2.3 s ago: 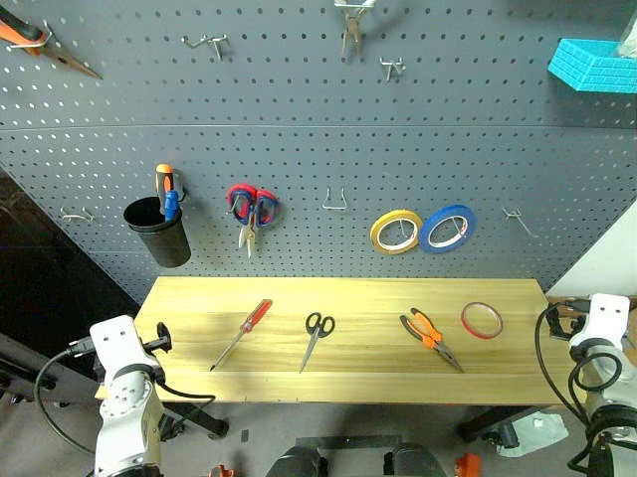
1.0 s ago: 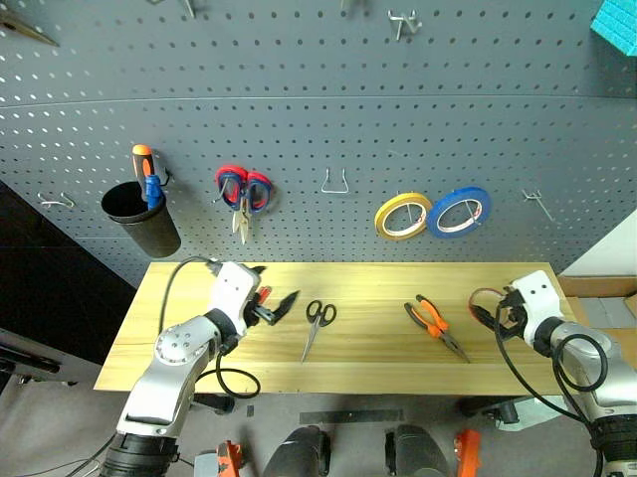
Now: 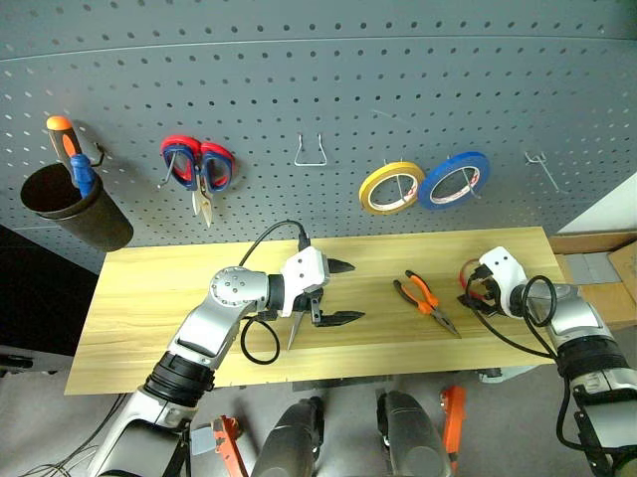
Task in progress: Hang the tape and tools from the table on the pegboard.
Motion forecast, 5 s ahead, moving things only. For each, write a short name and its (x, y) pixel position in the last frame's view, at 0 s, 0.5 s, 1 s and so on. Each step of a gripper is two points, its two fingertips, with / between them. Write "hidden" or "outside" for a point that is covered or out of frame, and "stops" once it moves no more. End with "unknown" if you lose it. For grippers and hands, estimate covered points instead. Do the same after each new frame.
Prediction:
red tape roll: (481, 279) (484, 282) (524, 246) (543, 174) (528, 169) (509, 163) (506, 166) (501, 167) (489, 164) (482, 163) (482, 164)
orange and black pliers: (425, 302) (426, 302) (416, 297) (410, 294) (409, 294) (408, 294) (411, 294) (412, 295) (408, 292) stops
black-handled scissors: (302, 312) (302, 311) (293, 312) (289, 315) (287, 315) (285, 316) (288, 314) (289, 313) (286, 314) stops
red-handled screwdriver: (217, 313) (219, 312) (209, 316) (204, 321) (203, 321) (202, 322) (205, 319) (206, 318) (203, 321) stops
left gripper: (355, 267)/(365, 314) (359, 268)/(368, 316) (376, 250)/(385, 299) (378, 236)/(387, 285) (378, 208)/(397, 255) (360, 204)/(382, 248) (320, 241)/(336, 285) (308, 267)/(317, 312) (313, 269)/(321, 314) (314, 270)/(322, 315) (301, 269)/(316, 311)
right gripper: (458, 297)/(492, 278) (471, 292)/(483, 284) (496, 263)/(503, 258) (508, 193)/(517, 189) (497, 184)/(509, 179) (466, 224)/(497, 210) (404, 277)/(440, 255) (376, 293)/(407, 273) (385, 298)/(413, 280) (395, 300)/(415, 287) (397, 298)/(411, 289)

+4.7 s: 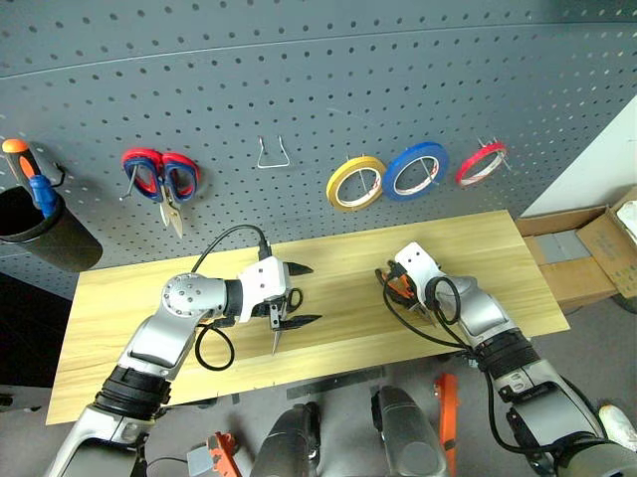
red tape roll: (481, 163) (483, 164) (486, 168) (489, 172) (490, 174) (489, 175) (487, 175) (486, 174) (488, 176) stops
orange and black pliers: (407, 292) (406, 292) (352, 210) (297, 129) (257, 71) (265, 90) (275, 108) (281, 135) (284, 149) (288, 149) (291, 149)
red-handled screwdriver: (200, 323) (200, 323) (202, 322) (205, 321) (206, 320) (205, 321) (205, 321) (205, 320) (207, 317) stops
left gripper: (314, 270)/(322, 316) (293, 268)/(312, 308) (264, 245)/(292, 279) (234, 222)/(273, 251) (217, 198)/(263, 223) (224, 177)/(272, 201) (224, 175)/(272, 199) (224, 176)/(272, 200) (227, 203)/(271, 222) (249, 281)/(288, 299) (265, 304)/(299, 317)
right gripper: (398, 299)/(413, 289) (396, 297)/(410, 288) (333, 215)/(358, 196) (270, 132)/(306, 105) (222, 73)/(267, 40) (238, 98)/(278, 59) (252, 119)/(288, 79) (261, 144)/(298, 108) (302, 126)/(347, 84) (345, 269)/(360, 221) (339, 324)/(348, 269)

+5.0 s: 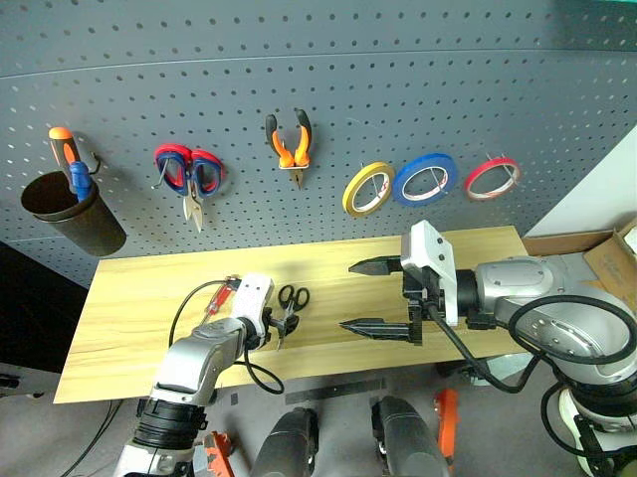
black-handled scissors: (290, 312) (291, 312) (292, 313) (290, 313) (289, 313) (289, 313) (289, 313) (289, 313) (289, 313) (290, 314) (266, 291)
left gripper: (265, 304)/(299, 317) (269, 310)/(299, 320) (276, 311)/(302, 316) (279, 314)/(286, 317) (257, 289)/(264, 290) (250, 291)/(268, 297) (260, 300)/(294, 312) (267, 306)/(299, 316) (275, 313)/(304, 320) (285, 318)/(292, 320) (262, 297)/(268, 299)
right gripper: (339, 324)/(348, 269) (339, 335)/(347, 279) (339, 344)/(346, 287) (342, 340)/(349, 284) (343, 329)/(351, 274) (347, 314)/(358, 261) (350, 317)/(358, 264) (347, 323)/(353, 268) (345, 329)/(349, 272) (346, 330)/(350, 273) (349, 316)/(355, 259)

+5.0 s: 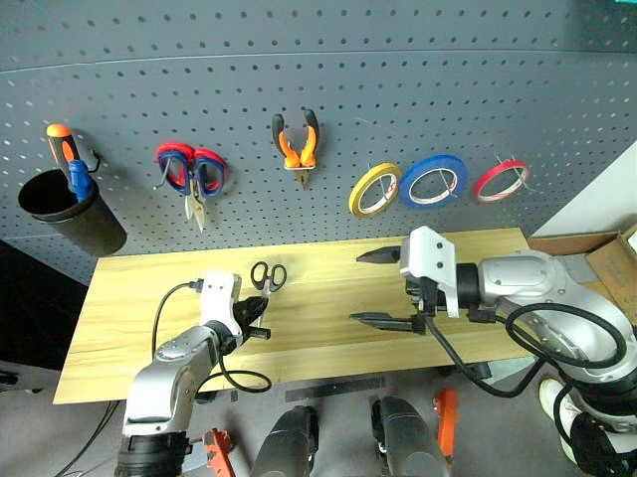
red tape roll: (501, 181) (507, 183) (514, 186) (519, 189) (520, 188) (520, 188) (522, 190) (514, 186) (510, 184) (503, 183) (517, 191)
orange and black pliers: (298, 149) (303, 149) (312, 149) (318, 149) (317, 149) (317, 149) (320, 149) (311, 150) (306, 150) (302, 150) (319, 151)
black-handled scissors: (266, 291) (242, 260) (214, 225) (203, 204) (198, 198) (202, 187) (204, 187) (194, 189) (190, 191) (188, 193) (206, 187)
red-handled screwdriver: (212, 313) (216, 311) (220, 308) (224, 306) (224, 306) (223, 307) (224, 306) (218, 310) (221, 312) (202, 311) (129, 220)
left gripper: (262, 297)/(268, 299) (240, 267)/(247, 269) (214, 234)/(222, 237) (203, 214)/(211, 218) (200, 208)/(208, 211) (185, 224)/(225, 226) (210, 281)/(248, 287) (218, 291)/(253, 296) (224, 295)/(239, 298) (203, 293)/(214, 294) (129, 203)/(140, 202)
right gripper: (349, 316)/(355, 259) (348, 295)/(356, 239) (347, 275)/(356, 220) (345, 260)/(355, 205) (335, 254)/(348, 196) (329, 247)/(344, 191) (320, 238)/(337, 180) (311, 264)/(330, 213) (310, 268)/(328, 218) (315, 275)/(329, 219) (323, 278)/(329, 215)

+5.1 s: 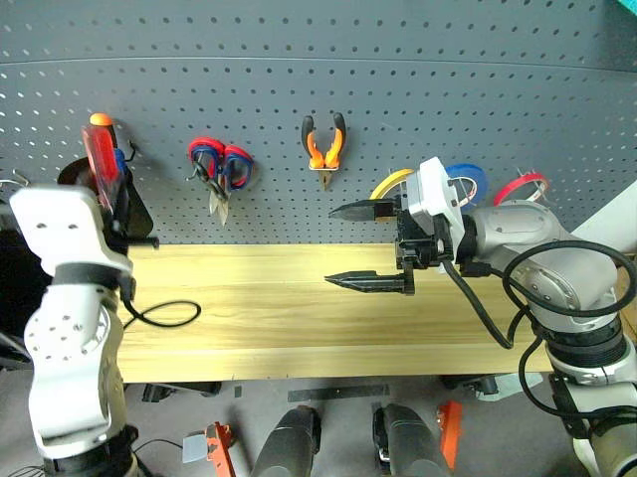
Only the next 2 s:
red-handled screwdriver: (111, 197) (20, 80) (60, 119) (79, 145) (102, 190)
left gripper: (111, 181)/(123, 179) (14, 58)/(26, 53) (55, 98)/(68, 95) (57, 112)/(78, 106) (12, 109)/(70, 84)
right gripper: (324, 278)/(328, 214) (321, 269)/(324, 207) (306, 261)/(313, 197) (303, 226)/(316, 169) (307, 223)/(323, 166)

